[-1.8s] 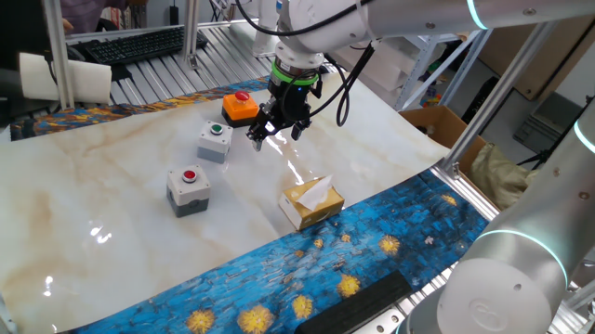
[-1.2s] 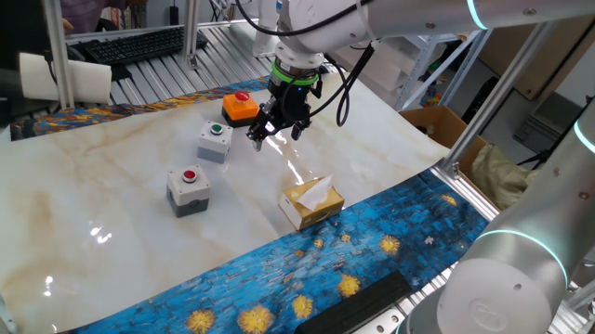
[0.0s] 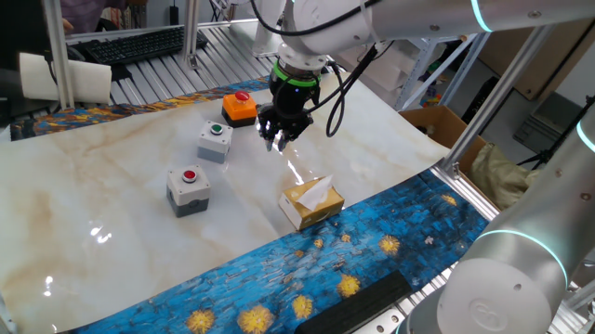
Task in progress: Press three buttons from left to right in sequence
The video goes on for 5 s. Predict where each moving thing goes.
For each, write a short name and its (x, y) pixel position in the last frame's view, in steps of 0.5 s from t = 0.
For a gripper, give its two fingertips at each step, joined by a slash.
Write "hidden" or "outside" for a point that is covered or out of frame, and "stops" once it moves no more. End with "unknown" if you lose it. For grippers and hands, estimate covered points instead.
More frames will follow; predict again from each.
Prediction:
gripper: (268, 149)/(277, 150) (272, 150)/(273, 150) (271, 151)/(271, 151) (262, 155)/(262, 155) (258, 157)/(258, 157) (258, 157)/(258, 157) (257, 157)/(257, 157) (257, 157)/(257, 157) (256, 157)/(256, 157) (240, 148)/(240, 148) (233, 145)/(233, 145)

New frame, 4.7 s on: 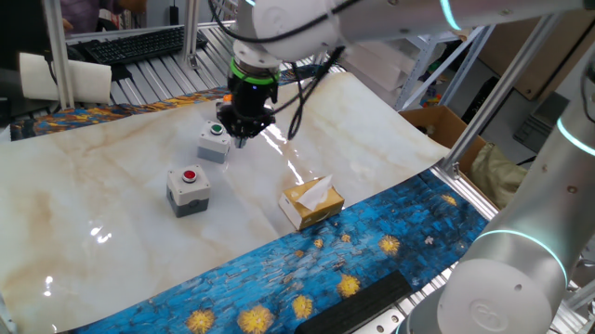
gripper: (236, 146)/(236, 146) (229, 143)/(229, 143) (226, 139)/(226, 139) (226, 139)/(226, 139) (227, 140)/(227, 140) (226, 139)/(226, 139) (217, 142)/(217, 142) (212, 147)/(212, 147) (211, 157)/(211, 157) stops

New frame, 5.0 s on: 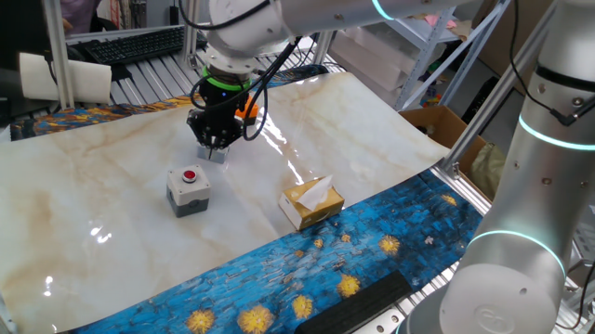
gripper: (208, 158)/(208, 158) (208, 158)/(208, 158) (208, 157)/(208, 157) (208, 157)/(208, 157) (209, 157)/(209, 157) (204, 162)/(204, 162) (200, 166)/(200, 166) (199, 174)/(199, 174) stops

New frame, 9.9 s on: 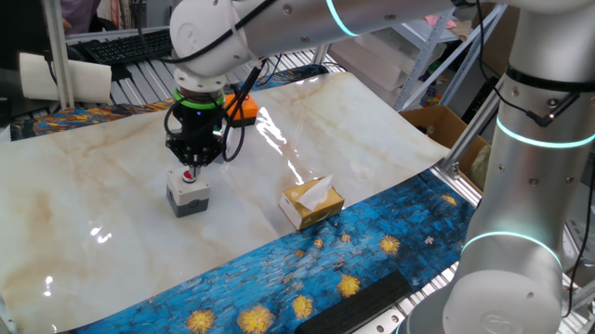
gripper: (194, 175)/(194, 175) (194, 175)/(194, 175) (193, 175)/(197, 175) (181, 174)/(208, 174) (183, 173)/(211, 172) (182, 170)/(217, 169) (184, 169)/(220, 168) stops

